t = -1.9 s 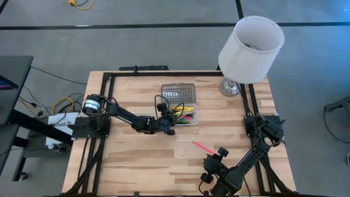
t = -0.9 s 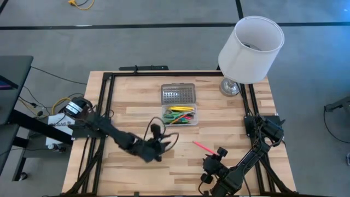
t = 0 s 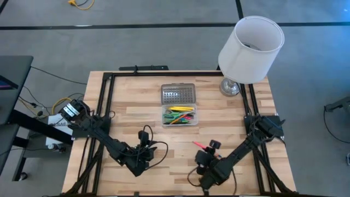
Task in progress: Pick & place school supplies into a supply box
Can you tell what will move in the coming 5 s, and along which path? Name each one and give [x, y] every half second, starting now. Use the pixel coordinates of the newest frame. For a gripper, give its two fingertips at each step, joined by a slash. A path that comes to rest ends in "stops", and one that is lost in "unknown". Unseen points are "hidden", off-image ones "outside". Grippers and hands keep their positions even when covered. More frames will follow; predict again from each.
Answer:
pink pen: [205, 148] [205, 148] [205, 148] [205, 148] [205, 147] [205, 148] [204, 148] [197, 149] [187, 134] [183, 118] [181, 114]
robot's right gripper: [202, 152]/[203, 149] [204, 150]/[205, 147] [208, 154]/[208, 152] [206, 150]/[207, 148] [205, 150]/[206, 147] [206, 149]/[206, 148] [205, 150]/[205, 150] [198, 149]/[198, 149] [186, 130]/[186, 130] [179, 112]/[179, 112] [177, 111]/[177, 110]

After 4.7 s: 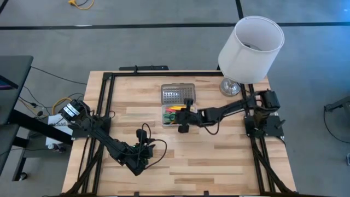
clear supply box with gray lid: [179, 105] [179, 105] [179, 105] [179, 107] [178, 115] [179, 130] [179, 142] stops
pink pen: [182, 112] [181, 116] [179, 120] [178, 124] [178, 133] [180, 150] [180, 161] stops
orange pencil: [178, 119] [178, 119] [178, 118] [178, 120] [178, 129] [180, 145] [183, 155] stops
robot's left gripper: [155, 140]/[155, 144] [155, 140]/[155, 144] [154, 140]/[155, 144] [154, 139]/[154, 144] [153, 138]/[153, 142] [150, 131]/[152, 135] [150, 126]/[151, 130] [147, 118]/[149, 121] [148, 114]/[150, 117] [155, 115]/[156, 119] [158, 115]/[159, 120]
robot's right gripper: [177, 112]/[177, 112] [176, 111]/[177, 107] [177, 114]/[177, 111] [177, 116]/[177, 113] [177, 127]/[177, 124] [179, 145]/[179, 141] [180, 155]/[180, 152] [177, 157]/[176, 154] [184, 175]/[183, 172] [190, 179]/[190, 175] [192, 172]/[192, 168]

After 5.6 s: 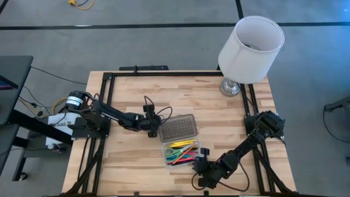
pink pen: [182, 160] [182, 158] [183, 156] [183, 156] [183, 156] [183, 156] [183, 155] stops
orange pencil: [183, 154] [184, 153] [184, 151] [184, 151] [184, 151] [184, 151] [184, 150] stops
robot's right gripper: [193, 168]/[193, 164] [192, 166]/[192, 162] [194, 167]/[195, 164] [206, 168]/[207, 165] [207, 160]/[208, 157] [204, 155]/[205, 152] [203, 154]/[204, 151] stops

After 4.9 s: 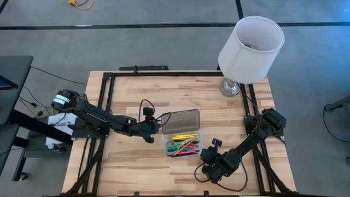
clear supply box with gray lid: [182, 134] [183, 135] [183, 137] [183, 139] [183, 141] [183, 141] [180, 141] [178, 140] stops
robot's left gripper: [161, 121]/[161, 124] [161, 124]/[161, 127] [162, 126]/[162, 129] [162, 130]/[162, 132] [162, 135]/[162, 138] [162, 141]/[161, 143] [166, 140]/[165, 143] [170, 137]/[169, 140] [171, 135]/[171, 137] [173, 136]/[172, 139] [181, 140]/[180, 143]
robot's right gripper: [202, 152]/[204, 149] [202, 152]/[203, 149] [202, 152]/[203, 149] [202, 152]/[203, 149] [201, 152]/[203, 148] [201, 152]/[202, 149] [198, 154]/[199, 150] [197, 151]/[198, 148] stops

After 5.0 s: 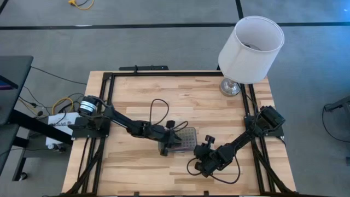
robot's left gripper: [181, 140]/[180, 143] [181, 138]/[181, 141] [175, 129]/[175, 132] [170, 124]/[170, 127] [164, 133]/[164, 136] [136, 130]/[135, 134] [130, 116]/[130, 120] [125, 109]/[126, 113] [114, 93]/[115, 97] [111, 91]/[112, 94] [114, 94]/[115, 97]
robot's right gripper: [195, 150]/[196, 147] [196, 152]/[197, 149] [194, 153]/[195, 150] [192, 152]/[194, 149] [191, 158]/[191, 154] [179, 152]/[180, 149] [162, 143]/[162, 139] [155, 126]/[155, 121] [182, 112]/[181, 107] [201, 107]/[201, 103] [210, 108]/[210, 104]

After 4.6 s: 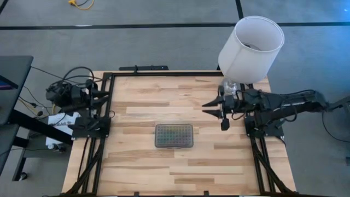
robot's left gripper: [111, 92]/[111, 96] [116, 96]/[117, 99] [124, 110]/[124, 114] [131, 107]/[131, 110] [133, 102]/[134, 105] [131, 101]/[131, 104] [132, 102]/[132, 105] [135, 105]/[135, 107] [136, 109]/[136, 112] stops
robot's right gripper: [202, 110]/[201, 106] [212, 109]/[211, 105] [213, 111]/[213, 107] [208, 116]/[207, 112] [211, 111]/[210, 107] [219, 115]/[218, 111] [222, 116]/[221, 112] [222, 116]/[221, 112] [222, 116]/[221, 112] [221, 116]/[220, 112] [219, 117]/[218, 114]

